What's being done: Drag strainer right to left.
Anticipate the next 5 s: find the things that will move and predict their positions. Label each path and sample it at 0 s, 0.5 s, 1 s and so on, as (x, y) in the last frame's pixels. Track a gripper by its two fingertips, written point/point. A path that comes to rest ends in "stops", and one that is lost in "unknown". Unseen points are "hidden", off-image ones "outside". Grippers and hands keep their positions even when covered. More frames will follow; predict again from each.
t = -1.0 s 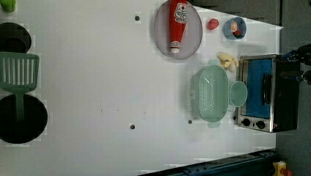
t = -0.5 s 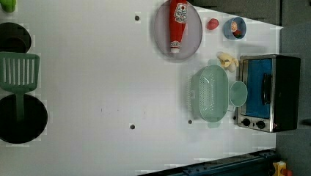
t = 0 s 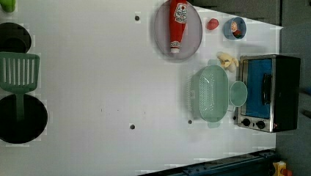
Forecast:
green oval strainer: (210, 94) (210, 94) (210, 94) (210, 94) (207, 94) (198, 93) (188, 92) (176, 91) (164, 91) (151, 91) (136, 90)
black robot gripper: (302, 90)/(302, 113) (248, 89)/(250, 109) (204, 87)/(207, 107) (199, 87)/(200, 106) (195, 88)/(196, 106) (186, 88)/(187, 106) (178, 88)/(178, 106) (165, 86)/(166, 104) (153, 86)/(154, 104) (139, 87)/(140, 105) (123, 86)/(124, 105)

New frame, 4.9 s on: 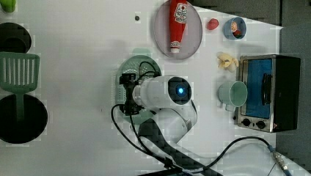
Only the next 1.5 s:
green oval strainer: (139, 89) (128, 93) (123, 94) (123, 94)
black robot gripper: (126, 85)/(126, 104) (114, 88)/(115, 107) (112, 95)/(117, 117) (145, 85)/(155, 110)

